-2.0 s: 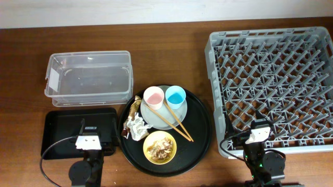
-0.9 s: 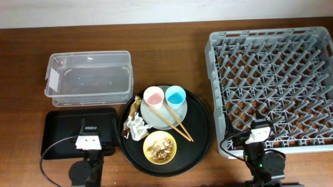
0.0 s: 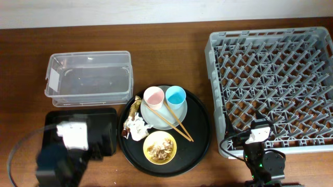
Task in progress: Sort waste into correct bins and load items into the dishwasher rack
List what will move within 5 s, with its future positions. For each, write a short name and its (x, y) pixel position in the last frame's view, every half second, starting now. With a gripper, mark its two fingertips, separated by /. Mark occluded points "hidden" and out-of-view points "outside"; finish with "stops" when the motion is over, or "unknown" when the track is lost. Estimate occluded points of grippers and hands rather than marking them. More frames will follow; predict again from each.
crumpled white napkin: (138, 127) (138, 127) (137, 120) (121, 83) (68, 61) (93, 74) (93, 74) (93, 74) (93, 74) hidden (93, 74)
gold and brown wrapper: (131, 117) (131, 117) (131, 117) (131, 117) (131, 117) (131, 117) (131, 117) (133, 118) (130, 111) (95, 60) (108, 76)
robot's left gripper: (77, 123)/(110, 124) (112, 131)/(118, 129) (129, 130)/(149, 126) (114, 89)/(114, 89) (84, 68)/(87, 67) (71, 59)/(98, 55) (107, 115)/(125, 115) (126, 116)/(140, 118) (125, 113)/(126, 113) (100, 71)/(106, 69) (145, 127)/(157, 130)

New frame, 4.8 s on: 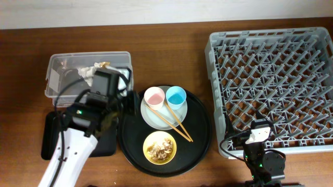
yellow bowl: (160, 148) (156, 145) (151, 142) (147, 140) (138, 130) (129, 119) (120, 109) (99, 117) (85, 120) (83, 116) (78, 113)
food scraps: (160, 149) (156, 146) (153, 144) (149, 141) (139, 132) (130, 122) (121, 112) (96, 122) (82, 129) (81, 132) (81, 134)
pink cup: (155, 98) (160, 97) (166, 96) (171, 95) stops
blue cup: (175, 97) (180, 100) (185, 102) (190, 105) stops
grey plate: (164, 108) (168, 108) (172, 108) (175, 109) stops
robot's left gripper: (124, 94)/(135, 94) (162, 139)/(173, 143) (140, 147)/(146, 148) (127, 142)/(136, 141) (158, 140)/(167, 143) (163, 143)/(163, 143) (137, 110)/(137, 110) (91, 109)/(91, 109) (77, 114)/(77, 114) (75, 109)/(75, 109) (72, 109)/(72, 109)

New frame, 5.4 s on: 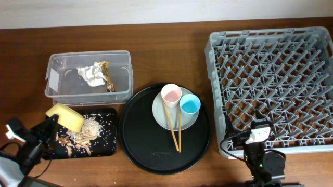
yellow bowl: (66, 117) (116, 117) (143, 135) (148, 137) stops
pink cup: (171, 95) (171, 95) (171, 95) (171, 95) (171, 95) (161, 79) (163, 83) (186, 100) (191, 103) (190, 99) (199, 92)
robot's left gripper: (57, 115)/(57, 115) (126, 112)/(126, 112) (157, 136)/(157, 136) (148, 89)/(160, 89) (155, 93)/(164, 92) (143, 73)/(143, 73) (147, 78)/(147, 78) (176, 94)/(176, 94) (181, 95)/(181, 95) (180, 93)/(180, 93) (176, 88)/(179, 91)
robot's right gripper: (228, 116)/(255, 111) (228, 116)/(255, 111) (228, 116)/(255, 111) (228, 116)/(255, 111) (228, 116)/(255, 111) (227, 116)/(254, 111) (213, 130)/(228, 109) (203, 123)/(203, 97) (202, 121)/(200, 99) (193, 118)/(191, 100) (189, 105)/(190, 91)

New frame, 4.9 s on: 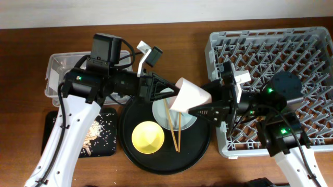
pink cup: (189, 97) (227, 78) (236, 73) (234, 77) (232, 81) (230, 86) (230, 86) (230, 86) (230, 86) (230, 86) hidden
blue cup: (190, 105) (190, 105) (190, 105) (190, 105) (190, 105) (190, 105) (190, 105) (190, 105) (188, 105) (169, 85) (152, 72)
robot's left gripper: (179, 92)/(179, 92) (143, 85)/(149, 86) (111, 82)/(137, 84) (111, 82)/(137, 84) (111, 82)/(137, 84) (111, 82)/(137, 84) (111, 82)/(137, 84) (161, 83)/(183, 88) (181, 105)/(188, 106) (176, 76)/(176, 76) (140, 67)/(140, 67)
robot's right gripper: (190, 109)/(189, 95) (208, 89)/(220, 88) (234, 75)/(248, 75) (228, 78)/(242, 77) (226, 81)/(244, 80) (215, 80)/(231, 79) (209, 82)/(231, 78) (230, 77)/(255, 77) (230, 77)/(255, 77) (230, 76)/(255, 77) (185, 80)/(183, 76)

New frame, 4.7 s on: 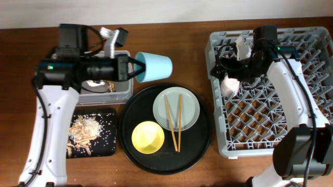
blue cup: (153, 67) (150, 76) (161, 85) (174, 94) (173, 89) (170, 87) (170, 86) (170, 86) (170, 86) (179, 89) (204, 101)
robot's left gripper: (146, 67)/(146, 67) (142, 76)/(142, 76) (156, 80)/(156, 80) (173, 91)/(173, 91) (168, 83)/(168, 83) (167, 82)/(167, 82) (166, 81)/(166, 81) (167, 82)/(167, 82) (167, 82)/(167, 82) (148, 70)/(149, 72) (116, 73)/(135, 80)
robot's right gripper: (210, 73)/(229, 75) (178, 111)/(167, 87) (190, 94)/(187, 72) (181, 108)/(172, 82) (178, 105)/(173, 79) (177, 99)/(174, 83) (173, 99)/(170, 82) (171, 94)/(168, 79) (172, 97)/(169, 81) (172, 90)/(177, 79) (234, 81)/(251, 80)

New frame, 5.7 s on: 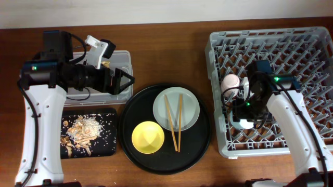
blue cup: (241, 119) (237, 125) (237, 125) (237, 125) hidden hidden (237, 125) stops
wooden chopstick: (180, 123) (180, 123) (180, 123) (180, 123) (180, 123) (202, 109) (232, 92) (243, 92) (242, 90) (242, 88) (241, 86)
wooden chopstick: (171, 123) (171, 123) (171, 123) (171, 123) (171, 123) (171, 123) (171, 123) (171, 122) (179, 113) (186, 104) (193, 96)
robot's left gripper: (114, 73)/(134, 80) (114, 73)/(134, 80) (100, 72)/(124, 76) (81, 75)/(109, 76) stops
robot's right gripper: (235, 118)/(252, 119) (225, 110)/(241, 111) (173, 116)/(187, 113) (178, 112)/(185, 112) (179, 115)/(182, 115) (182, 116)/(182, 116) (255, 73)/(255, 73) (213, 79)/(224, 81) (166, 117)/(175, 115) (168, 120)/(173, 119) (198, 79)/(198, 79)

